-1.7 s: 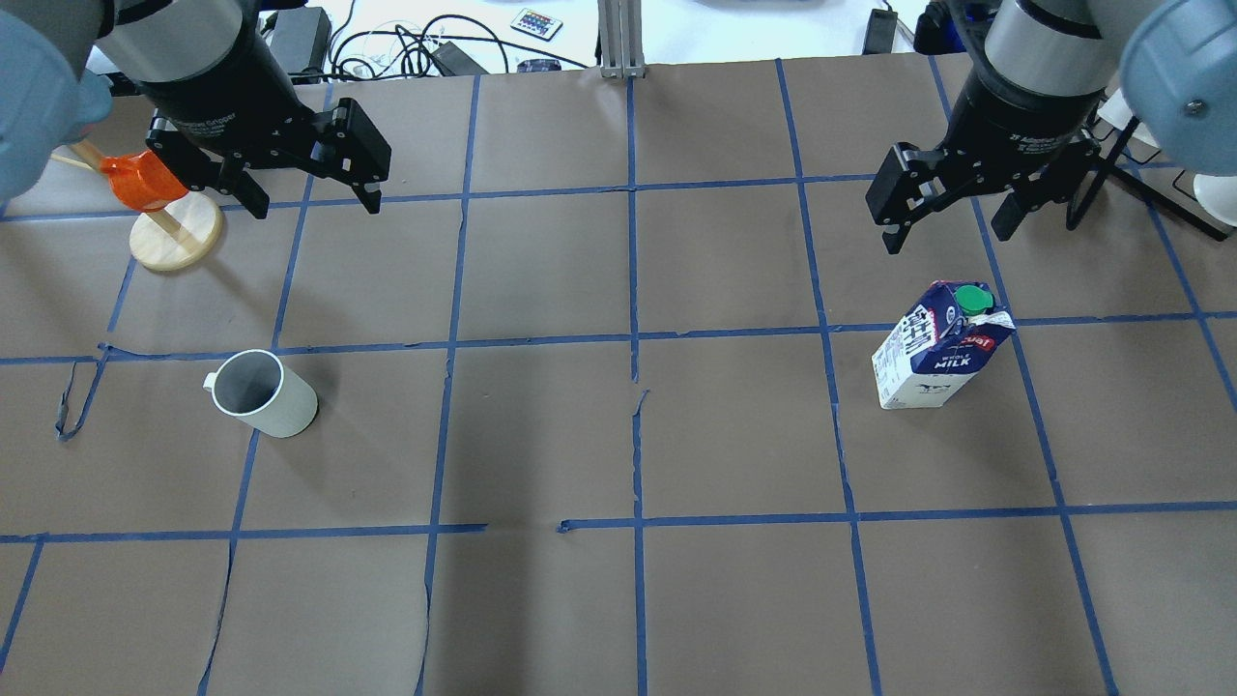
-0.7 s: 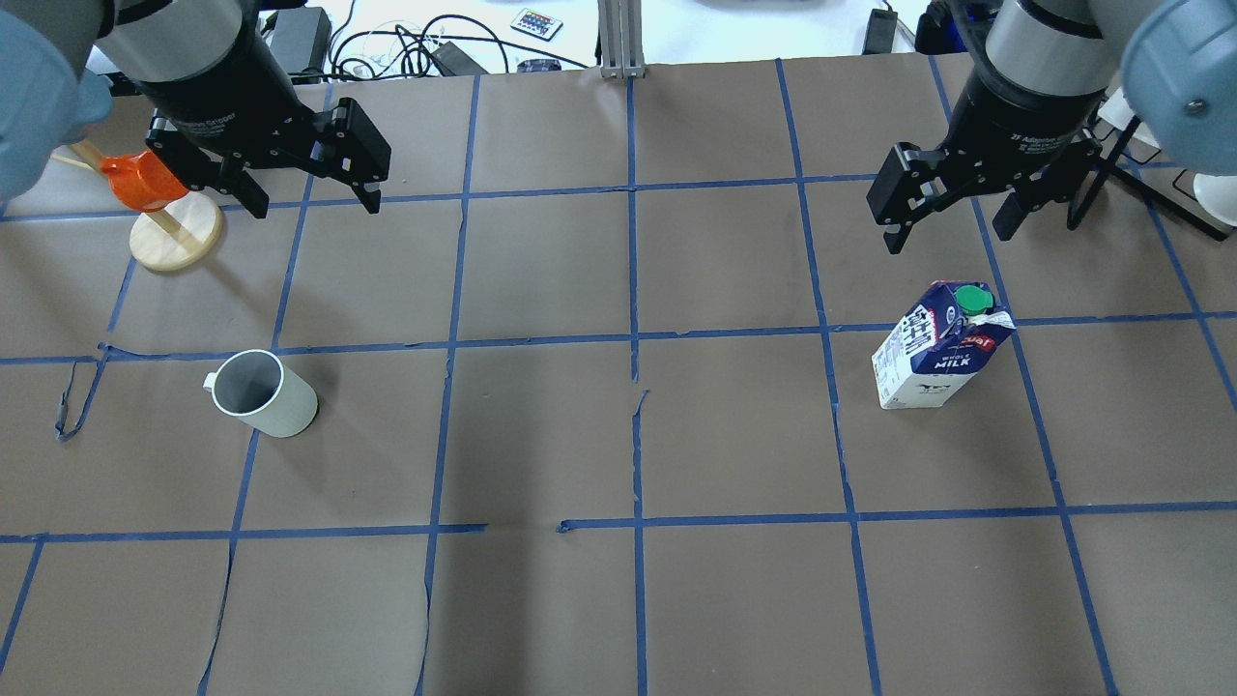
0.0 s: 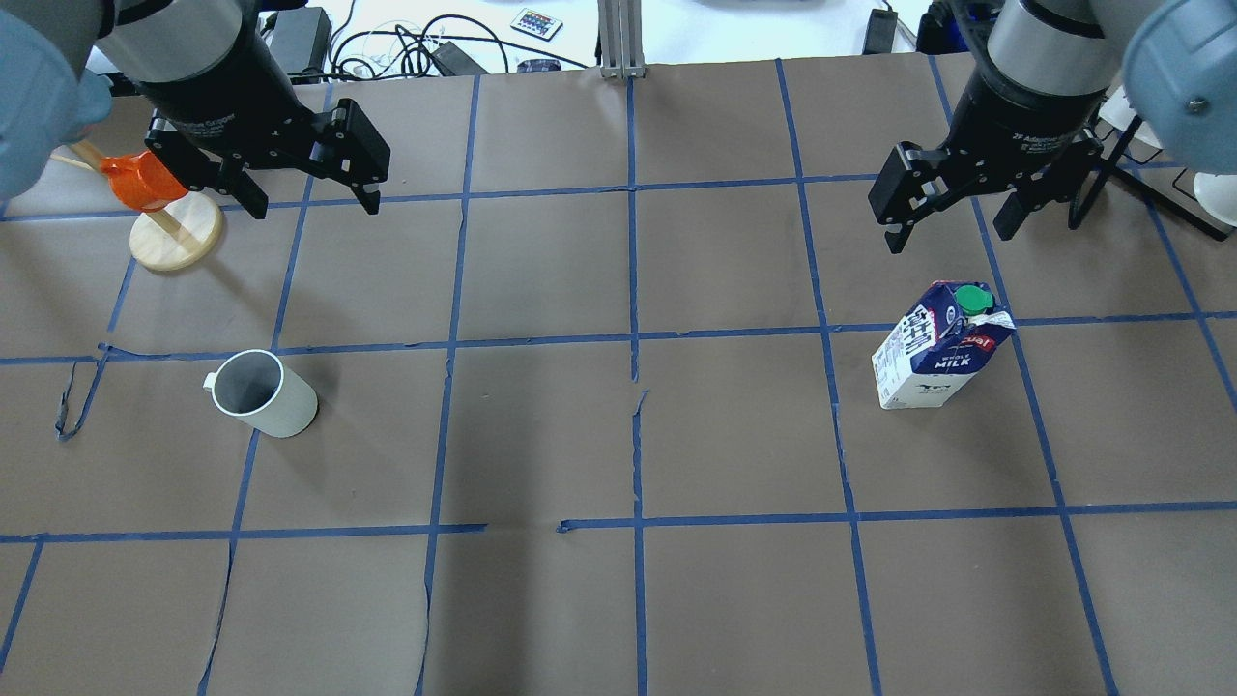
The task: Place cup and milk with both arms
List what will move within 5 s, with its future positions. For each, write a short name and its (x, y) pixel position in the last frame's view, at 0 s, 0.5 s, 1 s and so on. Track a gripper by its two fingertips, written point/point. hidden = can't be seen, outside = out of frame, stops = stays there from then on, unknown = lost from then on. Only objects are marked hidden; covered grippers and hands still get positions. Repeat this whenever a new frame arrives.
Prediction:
white mug: (263, 392) (263, 392) (263, 392) (263, 392) (263, 392) (263, 392) (263, 392) (264, 387) (311, 362) (406, 330) (515, 365)
blue and white milk carton: (939, 346) (939, 346) (939, 346) (939, 346) (939, 346) (939, 346) (939, 346) (942, 345) (950, 327) (957, 295) (927, 279)
robot's left gripper: (269, 211)/(371, 205) (269, 211)/(371, 205) (271, 222)/(372, 216) (255, 285)/(347, 274) (225, 360)/(305, 354) (240, 392)/(312, 392) (258, 385)/(316, 387) (288, 385)/(296, 386) (315, 352)/(319, 352) (434, 318)/(439, 318) (560, 354)/(564, 353)
robot's right gripper: (893, 246)/(994, 235) (896, 246)/(996, 235) (925, 244)/(1026, 232) (930, 247)/(1024, 234) (923, 277)/(1007, 262) (928, 302)/(1010, 289) (926, 312)/(1004, 301) (931, 317)/(991, 309) (944, 310)/(977, 306) (955, 268)/(987, 263) (921, 247)/(954, 244)

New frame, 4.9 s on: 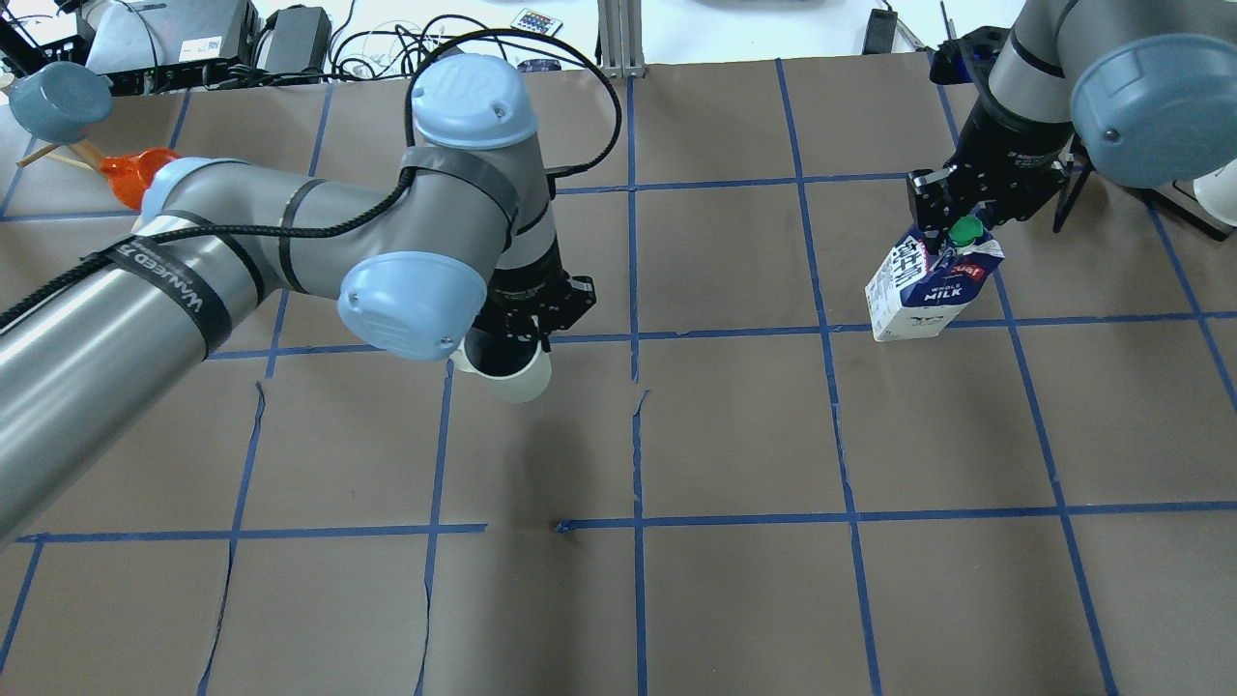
white mug: (504, 360) (569, 391) (634, 423) stops
blue and white milk carton: (930, 278) (911, 280) (891, 282) (883, 284) (808, 299) (743, 333) (733, 355) (722, 377) (719, 390) stops
robot's left gripper: (541, 345)/(545, 344) (636, 392)/(640, 390) (664, 408)/(671, 405) (621, 363)/(677, 338) (494, 249)/(576, 218) (367, 222)/(463, 205) (328, 247)/(423, 235) (325, 242)/(418, 235) (327, 244)/(419, 237) (309, 227)/(403, 223) (299, 224)/(394, 222)
robot's right gripper: (930, 248)/(963, 245) (894, 247)/(928, 245) (888, 250)/(922, 247) (884, 251)/(917, 248) (806, 268)/(840, 267) (732, 302)/(765, 302) (708, 331)/(741, 331) (703, 350)/(736, 350) (702, 362)/(737, 362) (685, 315)/(771, 316) (754, 217)/(850, 215)

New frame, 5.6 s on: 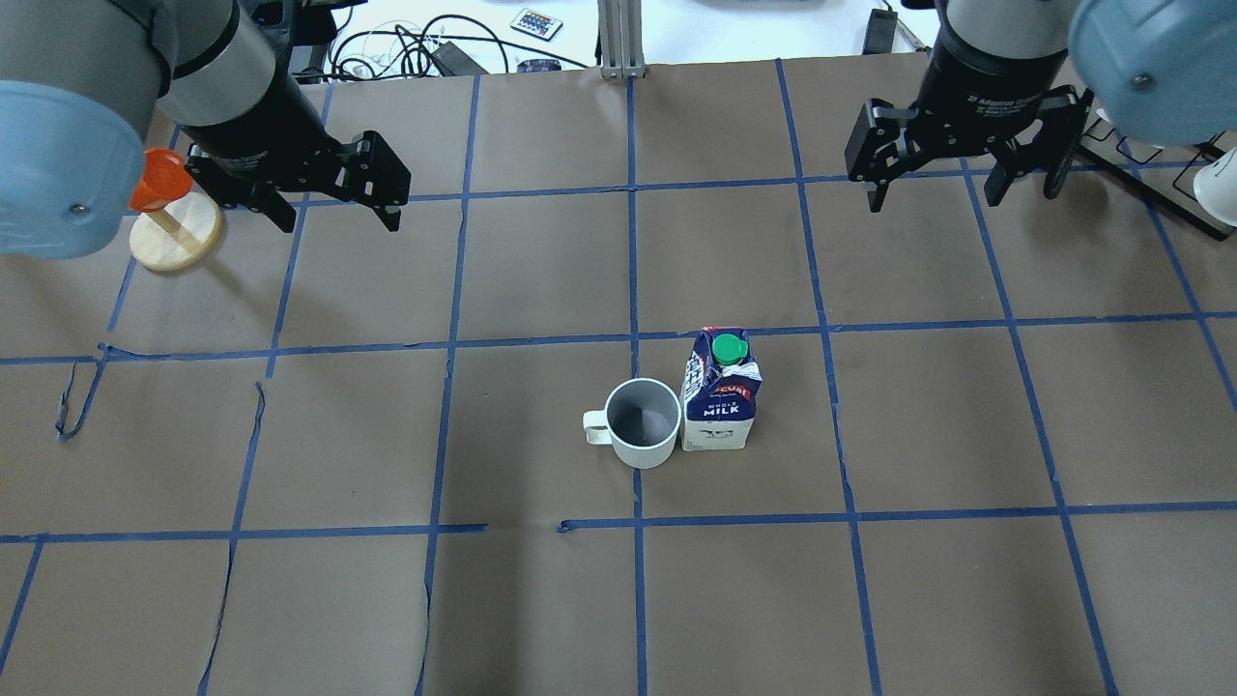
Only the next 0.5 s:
robot's right gripper: (874, 204)/(982, 200) (897, 206)/(1006, 203)

